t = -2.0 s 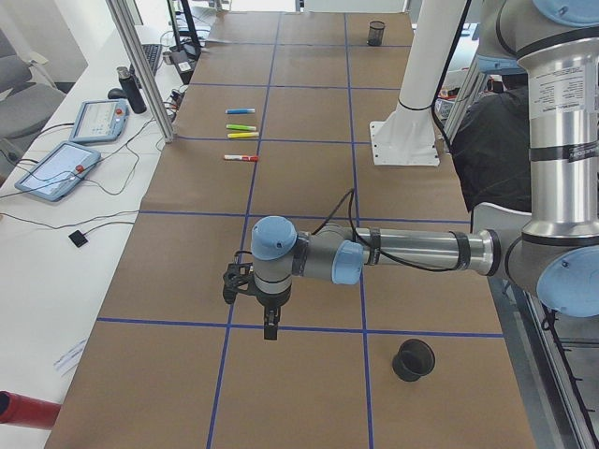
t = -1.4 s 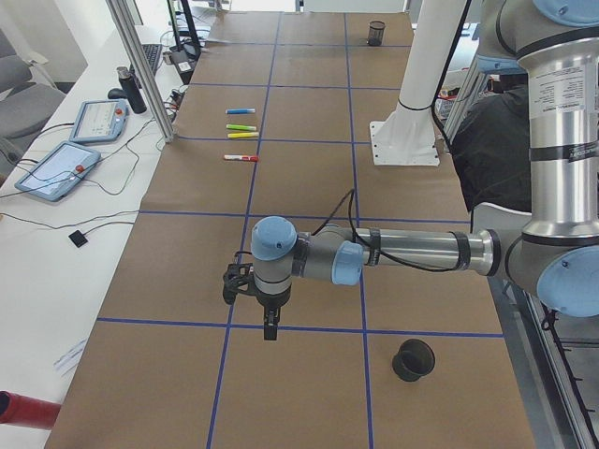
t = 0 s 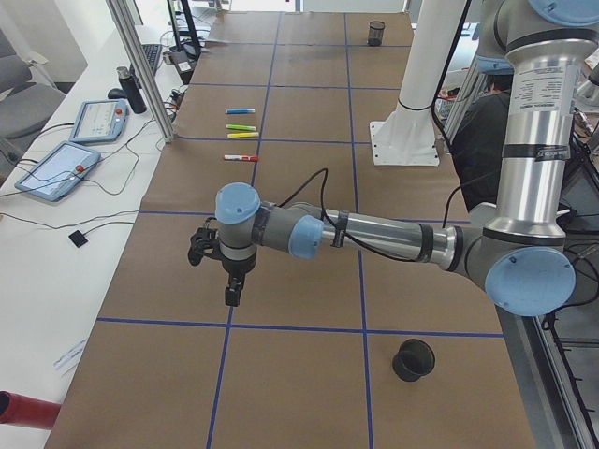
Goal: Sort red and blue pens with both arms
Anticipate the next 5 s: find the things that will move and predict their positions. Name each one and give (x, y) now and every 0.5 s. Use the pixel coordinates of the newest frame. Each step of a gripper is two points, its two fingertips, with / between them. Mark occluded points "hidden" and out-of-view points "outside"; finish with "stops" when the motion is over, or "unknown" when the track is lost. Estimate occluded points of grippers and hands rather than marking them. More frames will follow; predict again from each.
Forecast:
red and white marker: (241, 158) (241, 158) (241, 158) (241, 158) (241, 158) (241, 158) (241, 158) (236, 157) (227, 156) (217, 155) (217, 166)
robot's left gripper: (235, 302)/(243, 272) (211, 225)/(224, 203) (221, 174)/(230, 157) (232, 162)/(238, 147) (241, 161)/(245, 147) (248, 164)/(252, 152) (251, 165)/(254, 155) (252, 162)/(253, 158) (245, 153)/(246, 150) (232, 153)/(232, 150) (223, 168)/(223, 164)
robot's right gripper: outside (291, 1)/outside (285, 6)/(285, 1) (272, 10)/(274, 3) (265, 26)/(266, 19) (260, 34)/(262, 27) (259, 35)/(260, 28) (258, 35)/(260, 28) (257, 35)/(258, 28) (243, 51)/(245, 43) (245, 85)/(248, 76)

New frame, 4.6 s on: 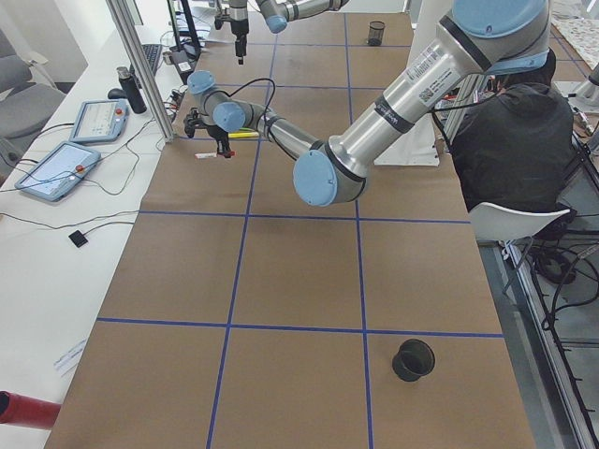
red and white marker: (214, 154) (218, 171) (232, 206) (251, 251) (270, 297) (280, 311) (289, 320) (299, 323) (315, 327) (331, 331) hidden
blue marker: hidden hidden hidden hidden (241, 111) (241, 111) (241, 111) (239, 109) (235, 104) (231, 99) (231, 87)
robot's left gripper: (228, 158)/(228, 155) (229, 170)/(228, 166) (250, 215)/(250, 210) (268, 264)/(267, 259) (291, 296)/(289, 290) (308, 314)/(306, 308) (310, 316)/(308, 310) (318, 319)/(315, 313) (329, 319)/(327, 313) (344, 322)/(341, 316) (389, 319)/(384, 314)
robot's right gripper: (242, 62)/(245, 54) (246, 90)/(249, 80) (247, 99)/(249, 88) (246, 103)/(248, 92) (247, 107)/(249, 96) (251, 113)/(252, 102) (252, 114)/(252, 105) (252, 113)/(252, 107) (252, 111)/(252, 108) (245, 102)/(246, 100) (238, 88)/(238, 86)

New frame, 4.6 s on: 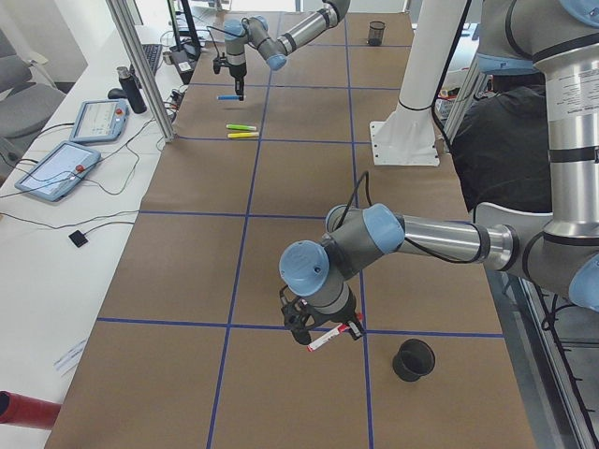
blue marker: (230, 97) (231, 83) (232, 68) (232, 52) (232, 35) (233, 27) (235, 20) (236, 17) (241, 15) (250, 13) (255, 14)
robot's left gripper: (356, 324)/(353, 318) (396, 312)/(390, 307) (406, 303)/(399, 300) (416, 309)/(409, 307) (429, 315)/(422, 314) (436, 320)/(429, 319) (428, 321)/(421, 319) (422, 321)/(415, 319) (426, 322)/(420, 320) (432, 324)/(426, 322) (439, 325)/(415, 321)
robot's right gripper: (242, 98)/(243, 96) (237, 83)/(238, 81) (240, 71)/(241, 69) (244, 50)/(243, 48) (244, 32)/(243, 30) (244, 19)/(243, 17) (245, 15)/(244, 12) (246, 14)/(245, 11) (253, 10)/(252, 7) (259, 10)/(259, 7) (264, 11)/(264, 9)

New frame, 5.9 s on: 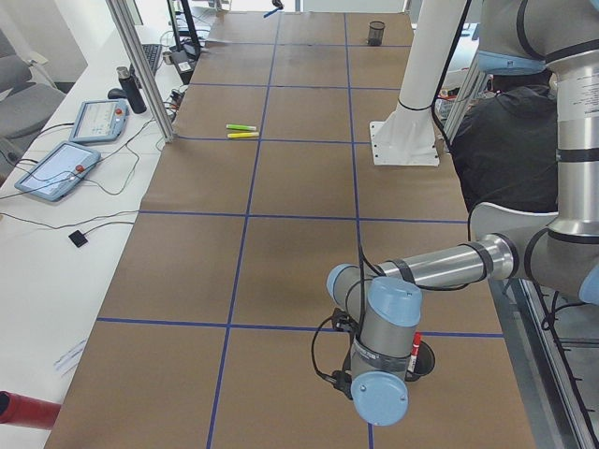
blue marker: (273, 11) (291, 9) (314, 6) (337, 4) (357, 2) (370, 1) (374, 5) (379, 9) (378, 16) (377, 24) (376, 31)
robot's left gripper: (382, 324)/(348, 310) (326, 321)/(298, 294) (279, 320)/(259, 283) (255, 305)/(239, 269) (252, 295)/(238, 260) (250, 291)/(236, 257) (249, 291)/(236, 257) (250, 293)/(237, 258) (251, 293)/(237, 258) (251, 294)/(238, 259) (246, 289)/(234, 255)
robot's right gripper: (283, 7)/(282, 4) (301, 3)/(301, 1) outside outside outside outside outside (388, 0)/outside (389, 2)/(390, 1) (388, 3)/(391, 1) (381, 3)/(386, 1)

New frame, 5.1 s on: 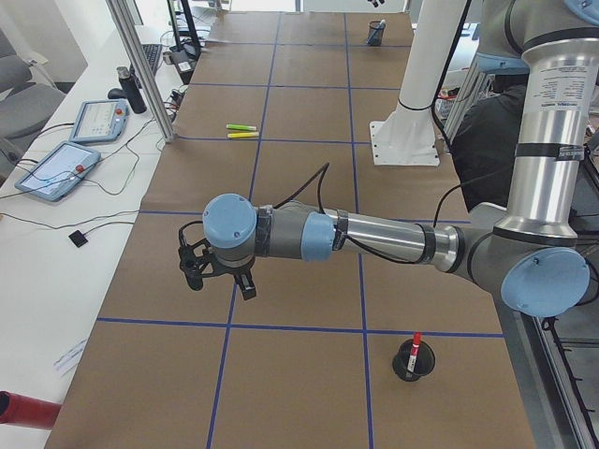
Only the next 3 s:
robot's left gripper: (246, 289)/(234, 255) (251, 307)/(241, 273) (257, 332)/(253, 298) (255, 332)/(253, 298) (255, 336)/(253, 302) (258, 340)/(257, 307) (263, 340)/(262, 307)
robot's right gripper: (379, 4)/(385, 1) (359, 8)/(364, 2) (332, 8)/(337, 1) (315, 4)/outside (303, 1)/outside outside outside

